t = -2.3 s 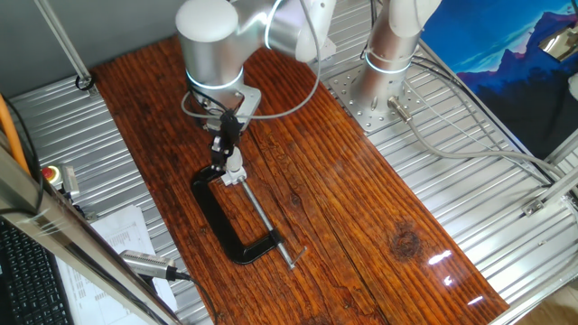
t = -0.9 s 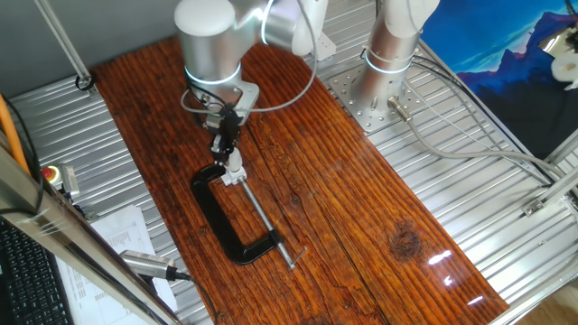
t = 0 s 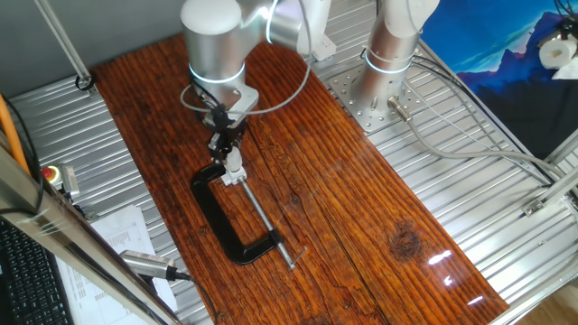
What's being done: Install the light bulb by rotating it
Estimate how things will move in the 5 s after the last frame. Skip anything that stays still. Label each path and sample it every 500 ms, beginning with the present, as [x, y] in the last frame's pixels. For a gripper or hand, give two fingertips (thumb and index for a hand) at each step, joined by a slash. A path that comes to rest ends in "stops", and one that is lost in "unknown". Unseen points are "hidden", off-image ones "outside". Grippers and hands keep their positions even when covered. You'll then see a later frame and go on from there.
white toilet paper roll: [557, 55] [555, 55] [553, 55] [551, 54] [552, 54] [552, 55] [549, 54] [544, 49] [541, 45] [538, 42] [537, 41]
gripper: [233, 149]/[224, 160] [235, 149]/[223, 160] [236, 150]/[222, 158] [237, 151]/[221, 157] [237, 152]/[221, 156] [238, 153]/[221, 154] [237, 155]/[221, 152] [236, 157]/[222, 151] stops

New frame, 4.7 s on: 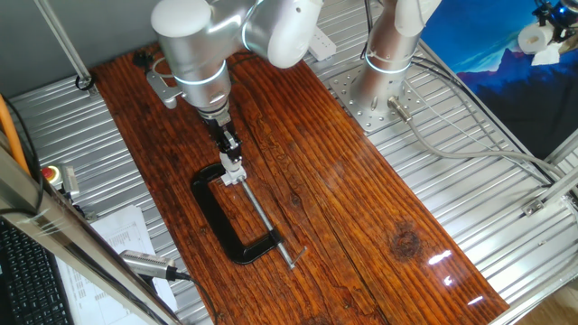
white toilet paper roll: [536, 41] [539, 41] [541, 41] [544, 41] [547, 39] [550, 38] [555, 36] [560, 35] [565, 34] stops
gripper: [234, 159]/[225, 148] [233, 160]/[226, 148] [234, 159]/[224, 148] [238, 161]/[219, 141] [242, 157]/[216, 137] [245, 153]/[216, 145] [248, 149]/[217, 154] [247, 148]/[224, 163] [243, 149]/[232, 167] [237, 146]/[229, 164] [233, 147]/[226, 166]

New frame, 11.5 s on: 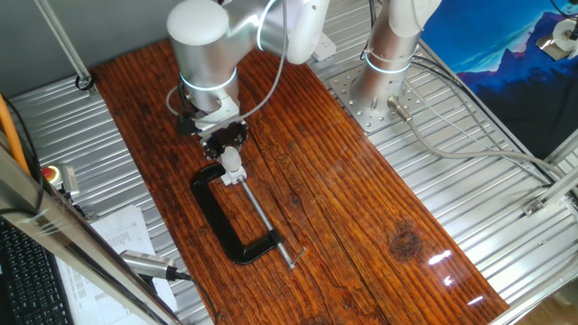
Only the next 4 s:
white toilet paper roll: [567, 36] [567, 36] [567, 36] [561, 38] [551, 43] [541, 48] [532, 53] [532, 73] [532, 92]
human hand: outside outside outside [569, 42]/[555, 62] [566, 43]/[553, 62] [560, 45]/[550, 61] [554, 46]/[546, 60] outside outside
gripper: [235, 150]/[220, 158] [235, 149]/[220, 157] [242, 143]/[212, 159] [241, 136]/[206, 153] [237, 132]/[203, 141] [230, 132]/[206, 132] [226, 128]/[206, 121] [219, 121]/[210, 116] [214, 117]/[214, 117]

